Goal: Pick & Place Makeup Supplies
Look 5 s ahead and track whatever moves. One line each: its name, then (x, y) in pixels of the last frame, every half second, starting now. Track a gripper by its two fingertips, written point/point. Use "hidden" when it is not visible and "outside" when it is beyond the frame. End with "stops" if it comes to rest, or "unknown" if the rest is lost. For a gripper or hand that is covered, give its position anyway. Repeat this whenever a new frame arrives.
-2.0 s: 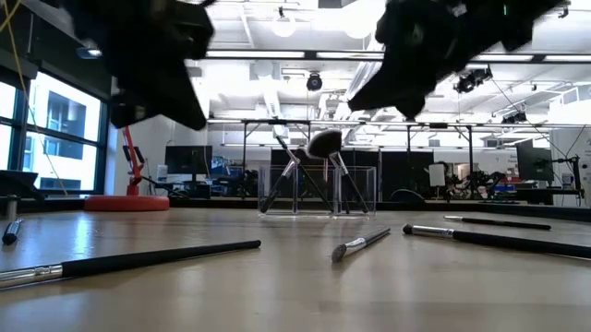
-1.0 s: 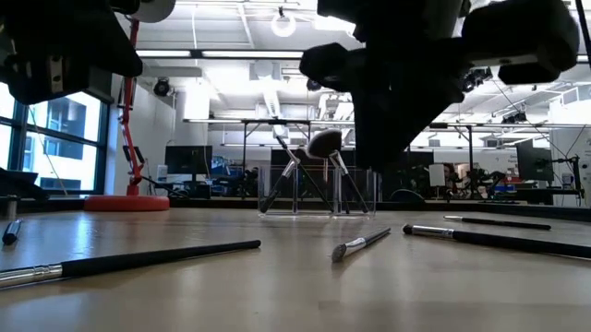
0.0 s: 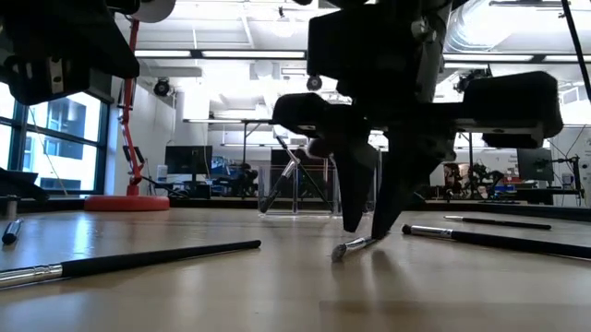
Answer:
small black-handled eyeshadow brush: (362, 243) (348, 241) (333, 238) (335, 237) (336, 236) (336, 236) (335, 235) (332, 233) (329, 232) (326, 231) (324, 231)
flat foundation brush with silver ferrule: (115, 263) (105, 267) (94, 271) stops
thick black-handled brush with short tip: (503, 242) (524, 244) (545, 246) (568, 247) (583, 246) (582, 246) (582, 246) (580, 246) (578, 246) stops
robot's left gripper: (132, 70)/(132, 70) (131, 73)/(131, 73) (130, 75)/(130, 75) (130, 75)/(130, 75) (129, 77)/(129, 77) (130, 77)/(130, 77) (151, 74)/(151, 73) (231, 90)/(235, 73) (236, 152)/(234, 146) (230, 199)/(224, 203) (240, 207)/(233, 207)
robot's right gripper: (378, 231)/(356, 225) (394, 263)/(383, 259) (347, 244)/(346, 243) (337, 226)/(337, 226) (323, 191)/(323, 191) (375, 214)/(369, 213) (400, 254)/(392, 249) (390, 253)/(390, 253) (387, 253)/(387, 252) (367, 248)/(367, 247) (366, 247)/(367, 247)

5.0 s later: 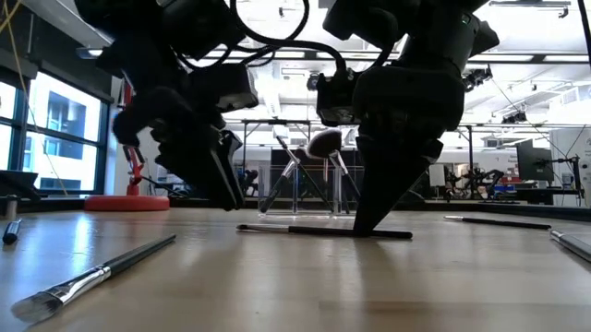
small black-handled eyeshadow brush: (324, 231) (315, 231) (311, 230) (310, 230) (307, 210) (308, 209) (310, 210) stops
robot's left gripper: (240, 207)/(233, 207) (248, 201)/(242, 202) (240, 228)/(232, 231) (237, 230)/(237, 230) (228, 235)/(228, 235) (228, 235)/(228, 235) (228, 236)/(228, 236) (237, 231)/(237, 231) (239, 230)/(239, 230) stops
robot's right gripper: (366, 247)/(367, 247) (355, 244)/(355, 244) (352, 243)/(352, 243) (351, 243)/(351, 243) (339, 196)/(340, 196) (333, 188)/(337, 192) (327, 184)/(330, 188) (364, 203)/(358, 202) (364, 203)/(362, 203) (341, 203)/(340, 204) (332, 216)/(332, 215)

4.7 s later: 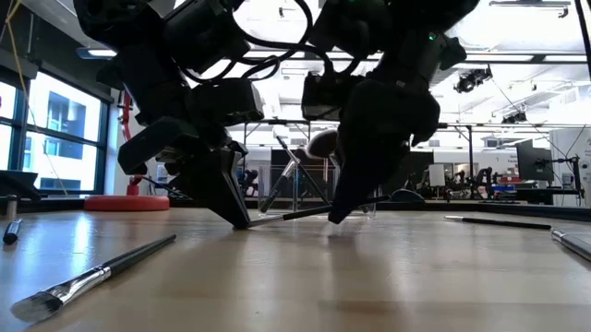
small black-handled eyeshadow brush: (313, 211) (314, 212) (315, 213) (328, 211) (387, 192) (399, 114) (371, 94) (347, 114) (329, 137) (339, 161) (346, 176)
robot's left gripper: (242, 228)/(242, 228) (242, 228)/(242, 228) (247, 225)/(246, 225) (267, 192)/(262, 195) (248, 173)/(246, 174) (269, 115)/(272, 107) (282, 78)/(283, 63) (272, 80)/(271, 66) (263, 83)/(260, 69) stops
robot's right gripper: (335, 217)/(334, 217) (333, 216)/(333, 216) (336, 218)/(336, 218) (351, 222)/(351, 222) (419, 212)/(419, 212) (411, 114)/(411, 115) (371, 95)/(371, 96) (332, 126)/(332, 127) (333, 149)/(333, 149) (335, 157)/(336, 158) (332, 141)/(335, 145)

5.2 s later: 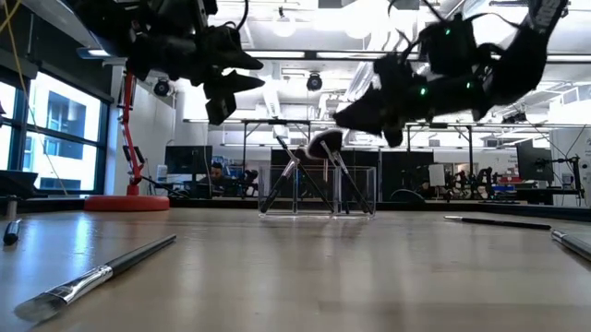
slim black makeup brush: (12, 231) (12, 231) (12, 231) (12, 231) (12, 231) (13, 230) (11, 227) (9, 223) (7, 218) (41, 204) (119, 169)
robot's left gripper: (264, 82)/(262, 67) (250, 111)/(253, 97) (154, 103)/(168, 96) (8, 137)/(35, 141) (20, 193)/(49, 194) outside/(24, 217) outside/(24, 223) outside/(28, 224) (27, 222)/(29, 222) (72, 213)/(72, 213) (172, 152)/(172, 152)
robot's right gripper: (335, 117)/(337, 123) (361, 125)/(361, 127) (379, 132)/(379, 132) (391, 126)/(391, 127) stops

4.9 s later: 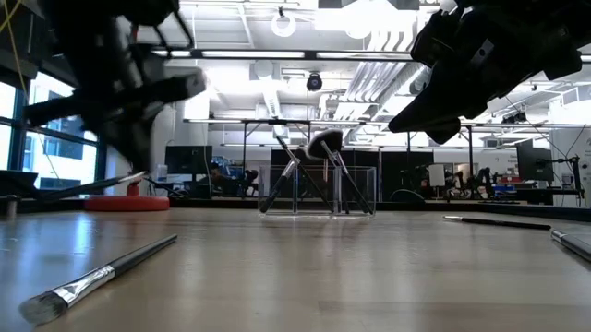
slim black makeup brush: (95, 185) (206, 111) (275, 83) (278, 98) (281, 121) (282, 144) (276, 175) stops
robot's left gripper: (147, 172)/(147, 172) (239, 85)/(239, 85) (310, 51)/(310, 51) (295, 60)/(295, 60) (296, 84)/(296, 84) (299, 108)/(299, 108) (299, 117)/(299, 115) (300, 94)/(300, 91) (309, 91)/(313, 86) (249, 106)/(257, 100) (226, 136)/(233, 132)
robot's right gripper: (390, 125)/(390, 126) (390, 126)/(390, 126) (383, 129)/(383, 129) (380, 129)/(380, 129) (381, 128)/(381, 128) (380, 129)/(381, 129) (381, 128)/(381, 129) (380, 129)/(380, 129) (384, 131)/(384, 131) (388, 134)/(388, 134) (397, 146)/(397, 146)

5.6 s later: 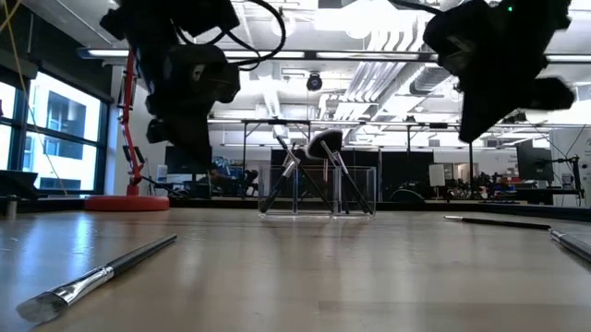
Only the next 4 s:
robot's left gripper: (208, 168)/(208, 167) (207, 150)/(207, 150) (206, 146)/(205, 146) (202, 147)/(202, 146) stops
robot's right gripper: (466, 141)/(466, 141) outside outside outside outside outside outside outside outside

